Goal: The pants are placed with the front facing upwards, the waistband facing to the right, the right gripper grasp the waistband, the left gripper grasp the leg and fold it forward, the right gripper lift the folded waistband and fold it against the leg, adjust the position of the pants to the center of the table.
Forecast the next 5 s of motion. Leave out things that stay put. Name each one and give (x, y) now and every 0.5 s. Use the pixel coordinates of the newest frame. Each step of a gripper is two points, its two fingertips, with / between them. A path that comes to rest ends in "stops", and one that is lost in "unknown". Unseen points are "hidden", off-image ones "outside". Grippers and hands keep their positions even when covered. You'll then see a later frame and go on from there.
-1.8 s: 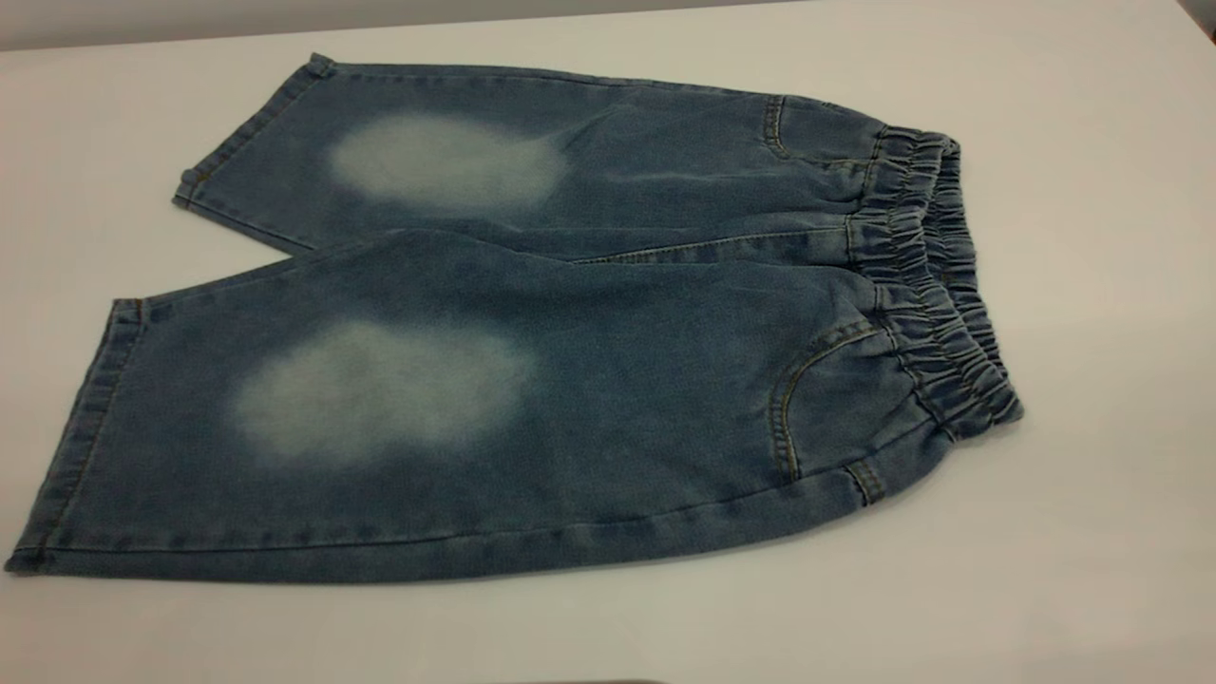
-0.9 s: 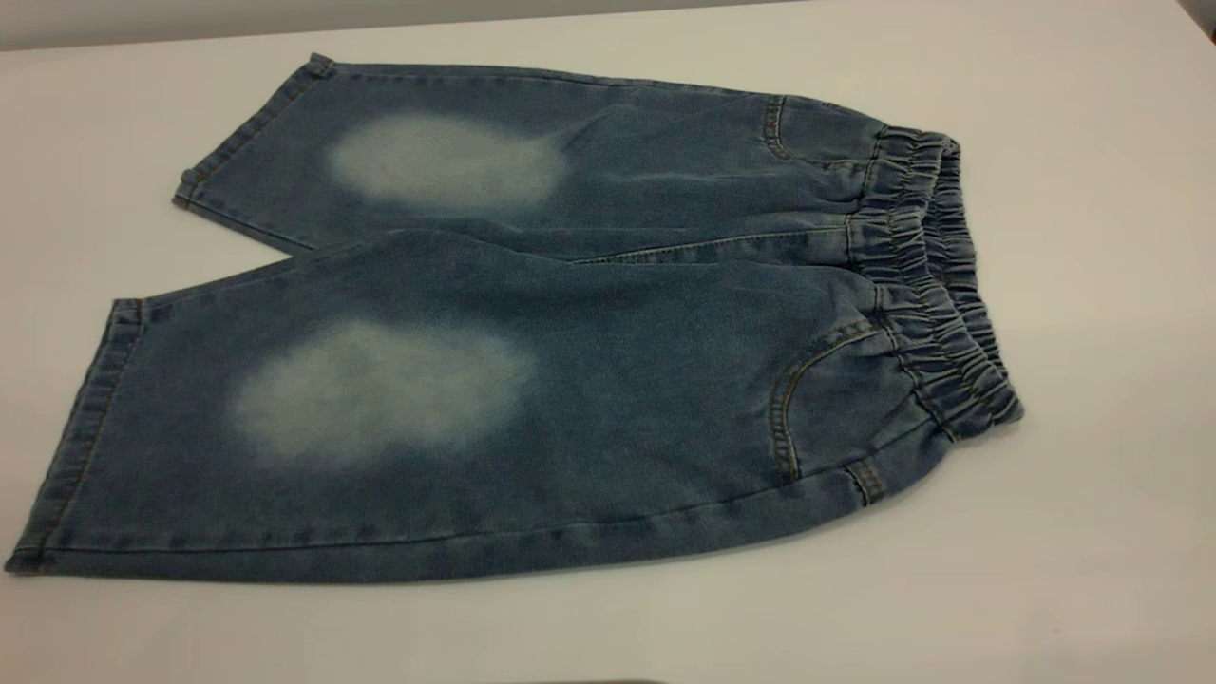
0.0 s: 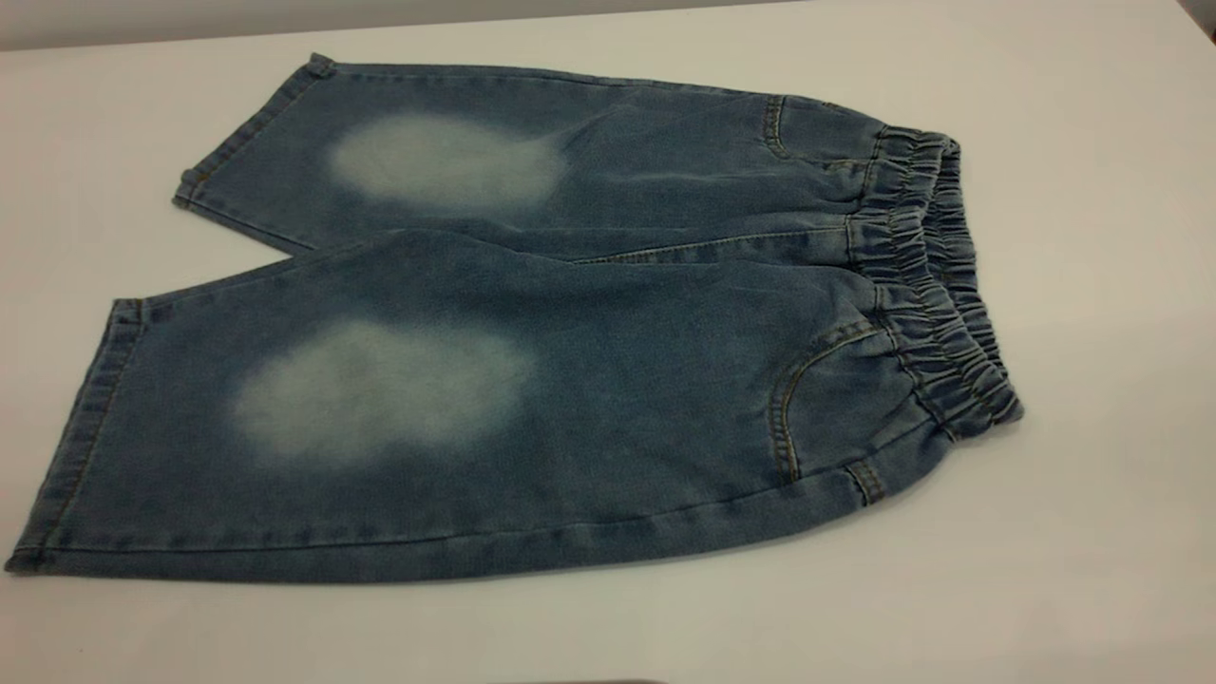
left gripper: outside outside outside (19, 131)/(4, 125) (49, 116)/(30, 111) (80, 101)/(57, 97) (80, 100)/(57, 96) (80, 99)/(57, 95) (83, 168)/(57, 163) (124, 350)/(90, 356) (91, 507)/(48, 515)
right gripper: outside outside outside (1102, 226)/(1214, 295) (1030, 306)/(1131, 371) (952, 392)/(1041, 453) (928, 375)/(1010, 434) (915, 358)/(988, 409) (924, 369)/(976, 400) (933, 374)/(967, 393) (929, 369)/(961, 388)

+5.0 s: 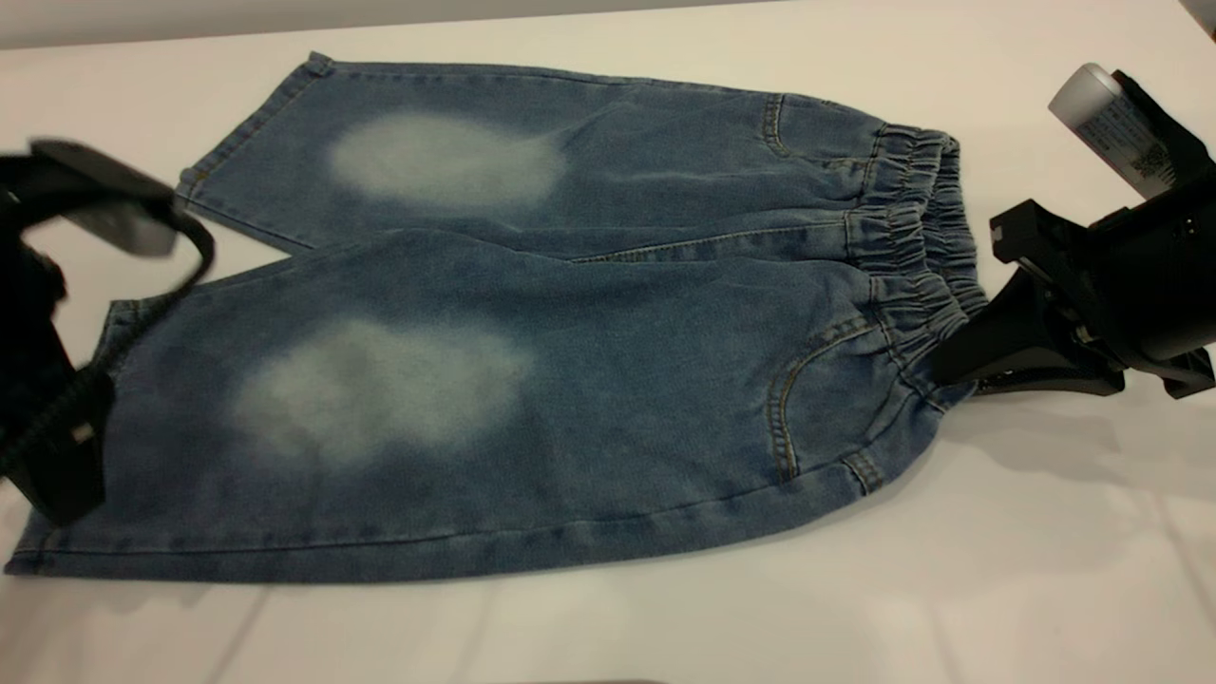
blue denim pants: (521, 327) (521, 327) (521, 327) (521, 327) (517, 324) (520, 317) (541, 339) (545, 393) (544, 416) (555, 417) (563, 415)
left gripper: (91, 507)/(48, 515) (94, 529)/(30, 524) (86, 556)/(24, 548) (72, 564)/(32, 558) (62, 545)/(41, 546) (46, 485)/(35, 492) (15, 412)/(9, 422) outside outside outside outside
right gripper: (929, 369)/(961, 388) (929, 369)/(961, 388) (929, 369)/(961, 388) (929, 369)/(961, 388) (924, 365)/(956, 384) (918, 352)/(951, 372) (948, 352)/(983, 375) (997, 327)/(1034, 352) (1020, 283)/(1058, 310) (1021, 265)/(1058, 291) (1004, 241)/(1040, 266)

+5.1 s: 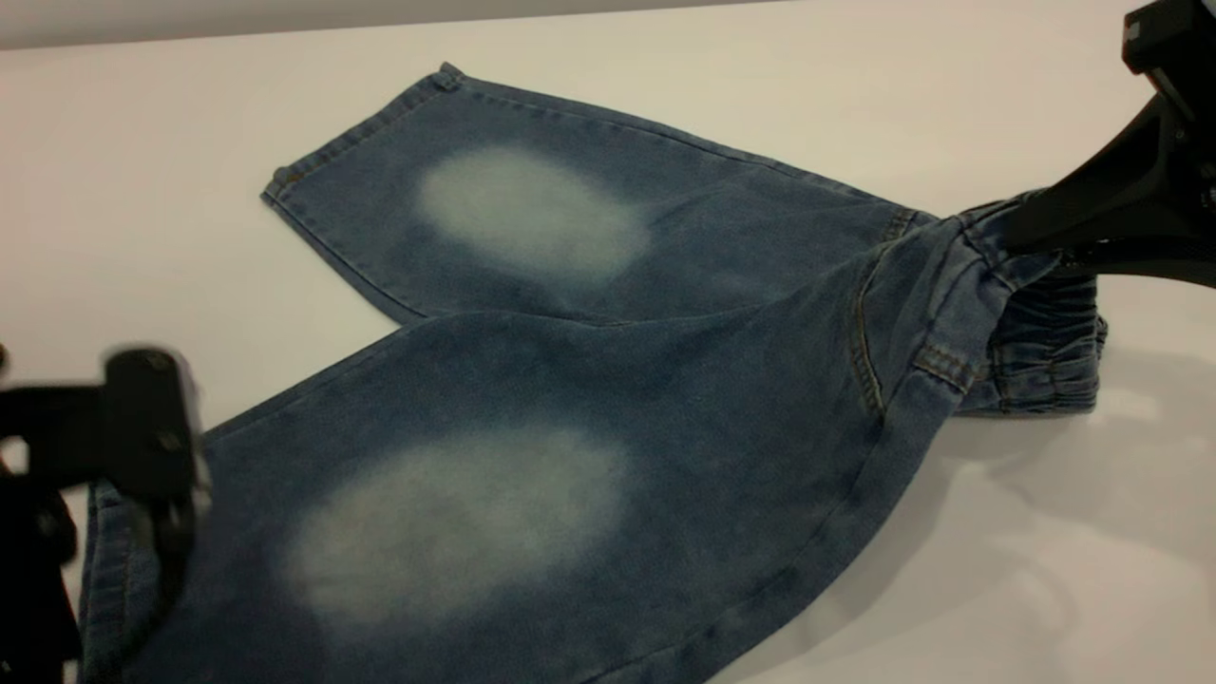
blue denim pants: (564, 414) (564, 414) (564, 414) (564, 413) (564, 411) (569, 404) (590, 393) (614, 382) (625, 371) (633, 363) (634, 361)
left gripper: outside outside outside outside (133, 560)/(99, 576) (139, 530)/(115, 541) (162, 458)/(146, 467) (192, 454)/(170, 469) (211, 546)/(176, 566) (238, 613)/(193, 641) (285, 607)/(241, 648)
right gripper: (999, 236)/(1036, 260) (996, 232)/(1032, 258) (992, 228)/(1028, 256) (988, 220)/(1024, 247) (983, 211)/(1019, 238) (975, 175)/(1012, 201) (986, 126)/(1017, 152) (983, 95)/(1009, 119) (948, 83)/(974, 104) (922, 73)/(947, 92) (917, 70)/(942, 89)

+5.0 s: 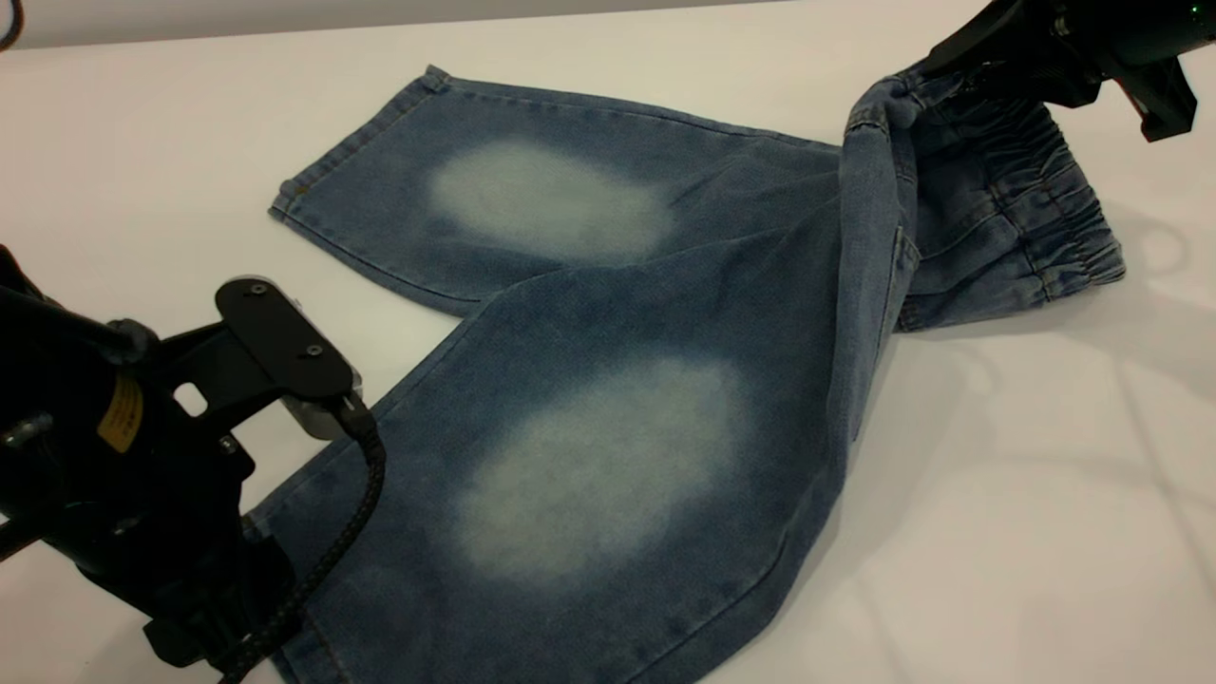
blue denim pants: (633, 363) (650, 338) (655, 299) (626, 255) (588, 257) (574, 273) (574, 277) (574, 277) (578, 275) (590, 268) (621, 217)
left gripper: (281, 616)/(236, 657) (331, 511)/(306, 535) (351, 392)/(339, 407) (316, 286)/(304, 302) (283, 230)/(267, 249) (245, 324)/(206, 337) (198, 503)/(125, 502) (212, 534)/(148, 545) (219, 529)/(172, 547) (216, 477)/(196, 492) (211, 190)/(198, 205)
right gripper: (918, 70)/(942, 89) (908, 61)/(933, 80) (889, 48)/(915, 68) (852, 31)/(880, 54) (834, 25)/(863, 49) (836, 29)/(865, 52) (840, 32)/(868, 55) (840, 32)/(868, 55) (838, 35)/(867, 58) (836, 38)/(865, 63) (842, 4)/(870, 29)

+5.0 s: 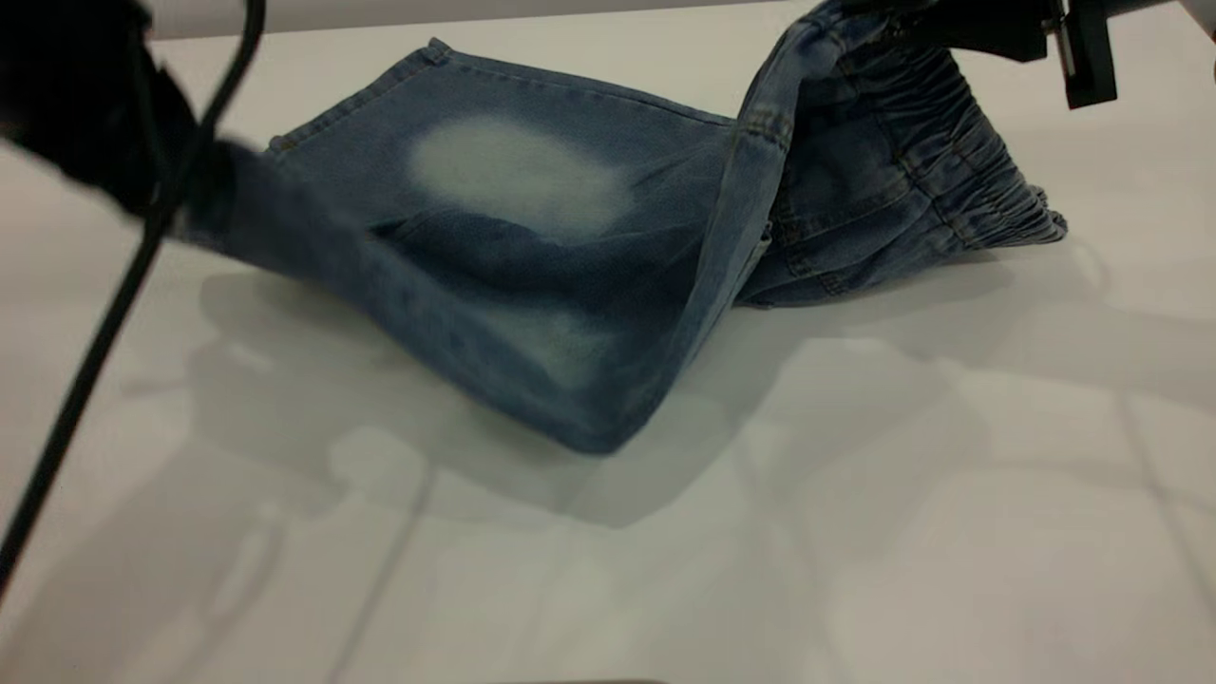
blue denim pants: (621, 217) (658, 171) (674, 163) (657, 186) (661, 192) (663, 194) (675, 180) (675, 175) stops
left gripper: (211, 190)/(198, 205) outside (397, 29)/(384, 40) (397, 9)/(381, 17) (404, 44)/(385, 54) (415, 56)/(391, 79) outside outside outside outside outside
right gripper: (842, 4)/(870, 29) (913, 38)/(938, 55) (950, 143)/(970, 160) (958, 164)/(976, 187) (952, 151)/(971, 181) (946, 144)/(971, 192) (894, 82)/(932, 184) (890, 120)/(953, 235) (923, 220)/(1014, 320) (952, 217)/(1018, 319) (981, 206)/(1017, 310)

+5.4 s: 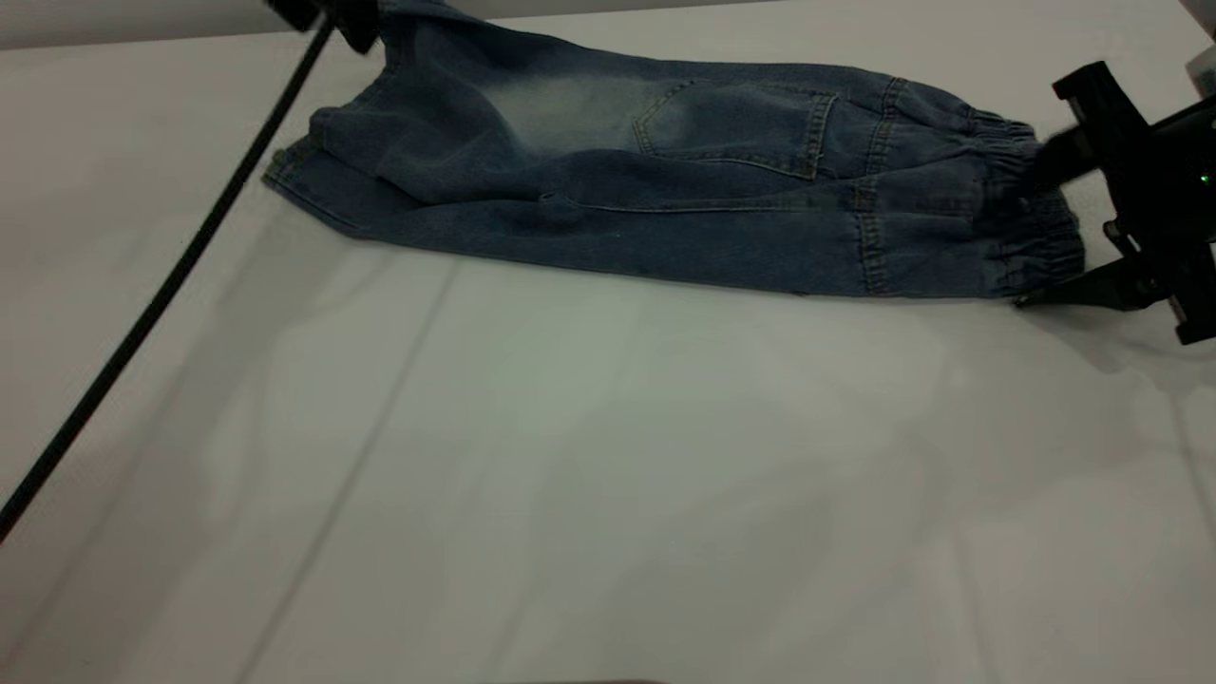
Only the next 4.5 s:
blue denim pants: (669, 165) (646, 162) (654, 149) (656, 147) (636, 137) (608, 145) (610, 152) (596, 183) (576, 204) (566, 208)
left gripper: (372, 44)/(342, 38) (542, 171)/(522, 178) (663, 246)/(644, 252) (605, 152)/(586, 156) (498, 177)/(477, 182) (547, 232)/(526, 237) outside outside outside outside
right gripper: (1007, 196)/(1016, 302) (993, 185)/(1006, 221) outside outside outside outside outside outside (473, 74)/(498, 97) (415, 33)/(494, 62)

